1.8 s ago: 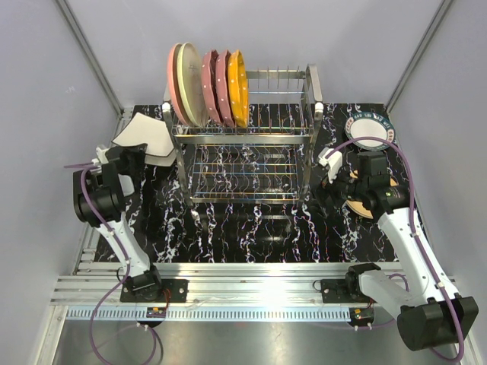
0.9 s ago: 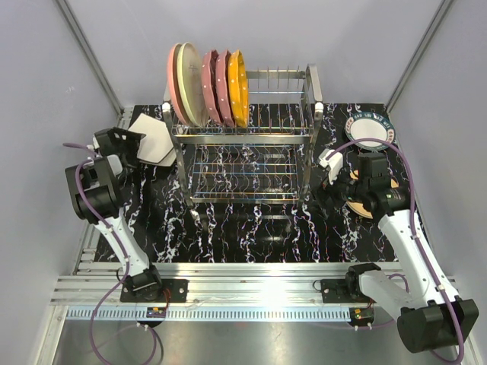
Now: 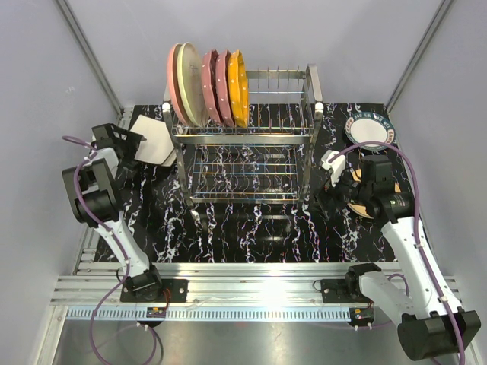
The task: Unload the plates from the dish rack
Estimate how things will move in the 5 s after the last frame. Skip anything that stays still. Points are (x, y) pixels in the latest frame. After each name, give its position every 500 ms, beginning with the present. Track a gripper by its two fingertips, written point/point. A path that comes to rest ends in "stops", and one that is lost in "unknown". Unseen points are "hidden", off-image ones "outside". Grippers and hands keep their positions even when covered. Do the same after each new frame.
robot's left gripper: (138, 162)/(144, 141) (140, 171)/(146, 150) (147, 170)/(155, 150) (148, 169)/(156, 149) (144, 163)/(156, 143) (134, 161)/(154, 151) (138, 168)/(163, 165) (137, 170)/(163, 168) stops
robot's right gripper: (310, 205)/(325, 185) (310, 205)/(325, 184) (310, 206)/(326, 184) (310, 206)/(326, 185) (312, 206)/(328, 185) (317, 197)/(335, 174) (308, 167)/(324, 146) (294, 145)/(309, 119) (248, 100)/(262, 91) (237, 83)/(248, 80) (229, 87)/(237, 85)

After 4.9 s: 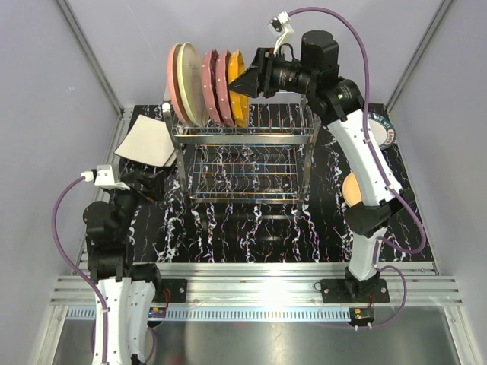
orange polka-dot plate: (238, 88) (238, 88) (239, 88) (238, 84) (240, 78) (251, 75) (279, 70) (332, 71) (369, 95) (381, 121) (380, 140)
robot's right gripper: (229, 87)/(237, 85) (229, 85)/(235, 84) (233, 84)/(233, 84) (235, 80)/(235, 80) (235, 74)/(235, 74) (245, 74)/(245, 74) (276, 77)/(276, 77) (320, 80)/(320, 80) (355, 101)/(355, 101) (362, 119)/(362, 119) (364, 132)/(364, 132)

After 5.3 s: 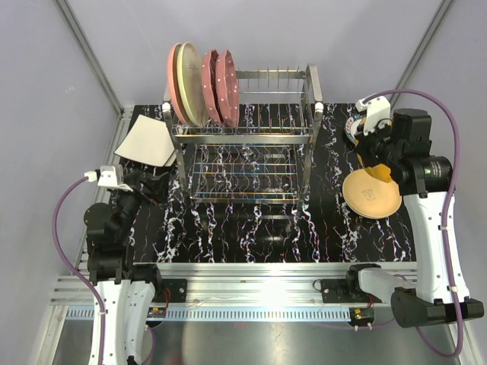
orange polka-dot plate: (378, 151) (367, 157) (357, 156) (352, 152) (350, 151) (344, 151) (340, 151) (337, 151) (333, 151) (330, 149) (329, 148)
robot's right gripper: (360, 147)/(360, 147) (351, 166)/(351, 166) (345, 167)/(345, 167) (344, 171)/(344, 171) (348, 175)/(348, 175) (347, 173)/(347, 173) (342, 174)/(342, 174) (339, 173)/(339, 173) (333, 172)/(333, 172) (333, 169)/(332, 167) (333, 168)/(332, 160)

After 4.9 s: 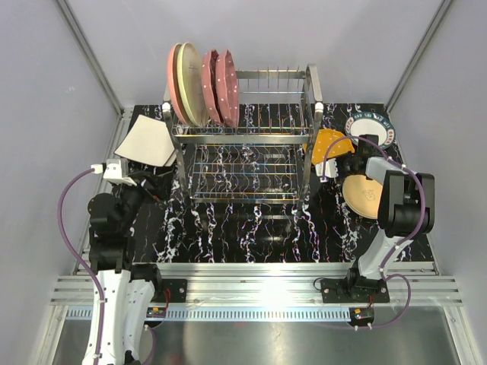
robot's left gripper: (146, 172)/(171, 172) (144, 176)/(170, 174) (146, 180)/(171, 176) (150, 178)/(174, 177) (184, 181)/(204, 191) (225, 190)/(245, 211) (232, 167)/(258, 188) (226, 117)/(262, 128) (213, 102)/(248, 102) (219, 99)/(253, 98) (218, 97)/(251, 95)
robot's right gripper: (333, 167)/(332, 161) (341, 157)/(343, 141) (341, 168)/(363, 148) (333, 168)/(356, 155) (327, 176)/(348, 164) stops

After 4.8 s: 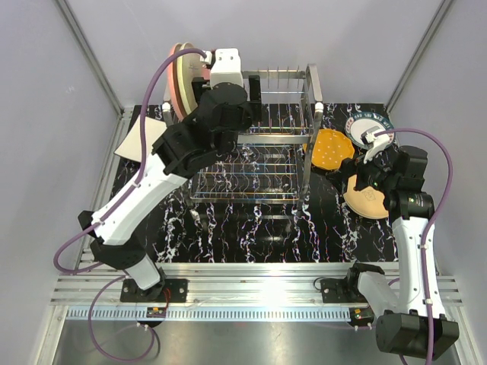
pink polka-dot plate: hidden hidden (227, 88) (229, 87) (233, 85) (235, 81) (233, 71) (230, 61) (229, 56) (231, 95) (240, 144)
robot's left gripper: (217, 97)/(250, 95) (218, 95)/(249, 94) (216, 89)/(244, 87) (216, 85)/(238, 83) (221, 83)/(229, 82) (224, 72)/(231, 73) (221, 59)/(228, 58) (218, 48)/(226, 48) (213, 47)/(222, 46) (193, 60)/(202, 59) (216, 134)/(222, 134)
robot's right gripper: (328, 175)/(350, 164) (328, 175)/(350, 164) (328, 175)/(351, 164) (329, 175)/(352, 164) (329, 175)/(352, 164) (329, 175)/(352, 164) (329, 175)/(352, 164) (329, 175)/(352, 164) (329, 175)/(352, 164) (329, 186)/(351, 171) (317, 200)/(327, 182)

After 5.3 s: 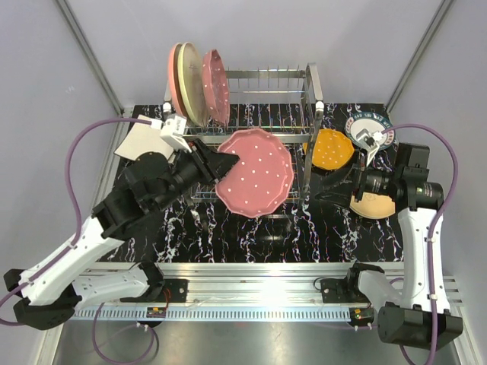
pink polka-dot plate: (254, 173) (268, 183) (277, 185) (289, 182) (304, 173) (329, 124) (365, 79) (376, 85) (358, 116) (342, 133) (337, 138)
robot's left gripper: (233, 156)/(237, 155) (249, 167)/(252, 167) (258, 170)/(262, 169) (260, 169)/(268, 169) (221, 167)/(240, 179) (189, 178)/(215, 190) (181, 179)/(209, 193) (175, 184)/(203, 197) stops
robot's right gripper: (316, 195)/(321, 182) (304, 187)/(307, 181) (299, 185)/(300, 183) (306, 184)/(307, 183) (329, 172)/(330, 171) (355, 127)/(357, 126) (396, 78)/(399, 80) (402, 92)/(405, 95) (370, 128)/(373, 131) (357, 141)/(360, 143) (352, 145)/(355, 147)

